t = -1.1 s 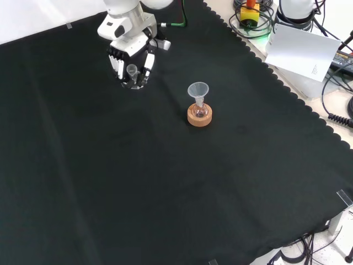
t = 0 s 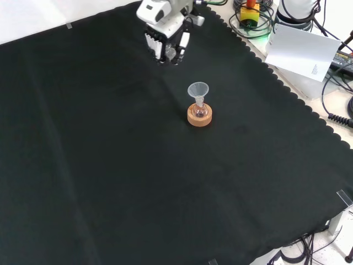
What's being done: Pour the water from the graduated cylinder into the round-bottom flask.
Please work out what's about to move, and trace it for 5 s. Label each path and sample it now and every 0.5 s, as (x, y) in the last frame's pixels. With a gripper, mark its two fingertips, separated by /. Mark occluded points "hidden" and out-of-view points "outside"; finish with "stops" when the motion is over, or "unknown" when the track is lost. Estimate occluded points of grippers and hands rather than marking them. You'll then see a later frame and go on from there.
clear graduated cylinder: (170, 55) (184, 54) (194, 54) (193, 57) (193, 59) (194, 61) (193, 65) stops
black and white robot gripper: (164, 61)/(175, 60) (178, 59)/(188, 57) (188, 58)/(199, 55) (187, 62)/(198, 58) (188, 64)/(198, 60) (189, 66)/(199, 61) (188, 68)/(198, 64) stops

